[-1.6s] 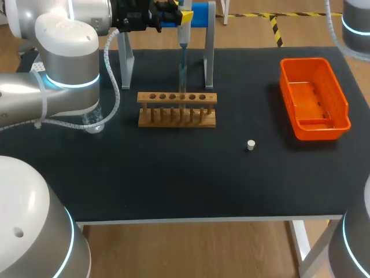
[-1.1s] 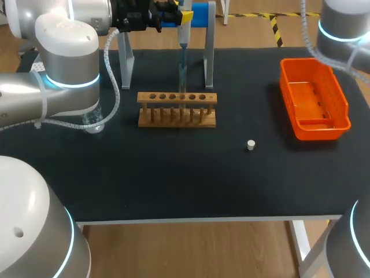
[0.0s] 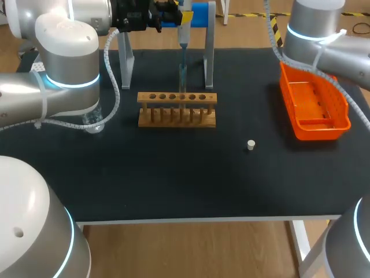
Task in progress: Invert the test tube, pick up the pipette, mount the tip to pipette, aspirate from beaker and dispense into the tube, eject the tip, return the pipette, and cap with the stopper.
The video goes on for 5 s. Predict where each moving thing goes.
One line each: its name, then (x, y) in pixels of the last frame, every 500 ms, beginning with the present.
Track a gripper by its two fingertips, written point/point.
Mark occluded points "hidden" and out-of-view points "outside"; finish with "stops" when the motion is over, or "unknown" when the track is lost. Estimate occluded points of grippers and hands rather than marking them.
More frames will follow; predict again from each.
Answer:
robot's right gripper: outside outside outside outside outside (207, 4)/outside (221, 58)/(216, 36) (208, 79)/(204, 58) (196, 87)/(193, 67) (184, 88)/(183, 68) (177, 92)/(178, 72)

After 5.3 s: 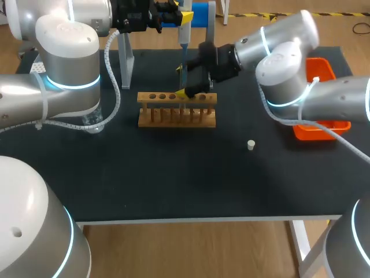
white and blue pipette: (185, 25) (185, 25) (184, 23) (184, 22) (186, 17) (187, 13) (187, 9) (187, 3) (158, 5) (155, 34) (152, 63)
translucent blue pipette tip: (184, 74) (184, 74) (183, 73) (183, 71) (183, 68) (183, 64) (183, 60) (183, 53) (154, 56) (153, 84) (152, 112)
robot's left gripper: (189, 8)/(192, 13) (189, 8)/(192, 13) (189, 8)/(192, 13) (188, 6)/(192, 11) outside/(194, 5) outside/(196, 0) outside outside outside (122, 24)/(128, 29) (128, 60)/(133, 66)

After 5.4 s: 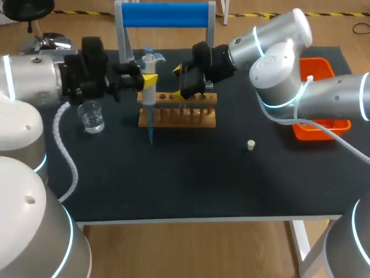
white and blue pipette: (149, 87) (162, 87) (175, 87) (180, 87) stops
translucent blue pipette tip: (151, 134) (161, 132) (171, 131) (175, 130) stops
robot's left gripper: (152, 69)/(156, 75) (177, 69)/(180, 76) (186, 72)/(188, 80) stops
robot's right gripper: (171, 96)/(172, 76) (171, 96)/(172, 76) (171, 96)/(172, 76) (174, 95)/(176, 75) (198, 106)/(200, 85) (207, 107)/(206, 84) (217, 112)/(216, 87) (206, 112)/(204, 87) (195, 107)/(193, 83) (183, 103)/(180, 79) (171, 101)/(169, 78)

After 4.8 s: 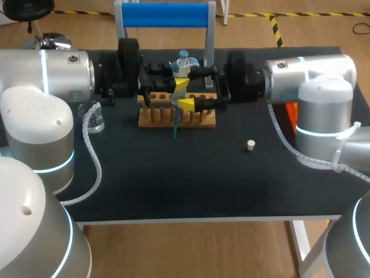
white and blue pipette: (180, 87) (180, 87) (180, 86) (182, 86) (197, 82) (238, 66) (284, 50) (321, 35) (343, 37) (346, 38) (348, 39)
translucent blue pipette tip: (175, 130) (175, 130) (175, 129) (179, 132) (193, 127) (228, 112) (271, 98) (303, 83) (320, 86) (322, 86) (325, 87)
robot's left gripper: (186, 71)/(188, 79) (186, 71)/(188, 79) (185, 71)/(188, 78) (185, 68)/(190, 81) (183, 62)/(193, 89) stops
robot's right gripper: (175, 102)/(173, 78) (168, 100)/(167, 80) (165, 95)/(165, 87) (168, 95)/(167, 88) (184, 91)/(183, 84) (226, 76)/(224, 70) (273, 62)/(269, 55) (309, 49)/(306, 42) (332, 46)/(328, 40) (338, 47)/(334, 41) (338, 48)/(333, 42)

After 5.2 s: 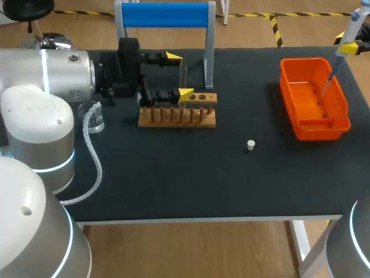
robot's left gripper: (183, 62)/(193, 89) (183, 62)/(193, 89) (183, 58)/(194, 85) (211, 43)/(226, 71) (249, 25)/(267, 52) (288, 12)/(306, 38) (323, 8)/(334, 23) (331, 16)/(331, 16) (339, 15)/(339, 15) (351, 6)/(351, 6) (356, 3)/(356, 3)

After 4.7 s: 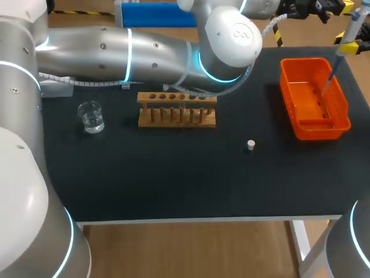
translucent blue pipette tip: (325, 87) (325, 87) (325, 87) (325, 87) (325, 87) (325, 87) (325, 89) (325, 91) (321, 91) (316, 90) (316, 90)
robot's left gripper: (353, 4)/(353, 4) (357, 2)/(357, 2) (359, 2)/(359, 2) (361, 3)/(361, 3) (363, 5)/(363, 5) (362, 8)/(362, 8) (360, 12)/(360, 12) (360, 15)/(360, 15) (357, 18)/(357, 18) (359, 2)/(360, 3) outside

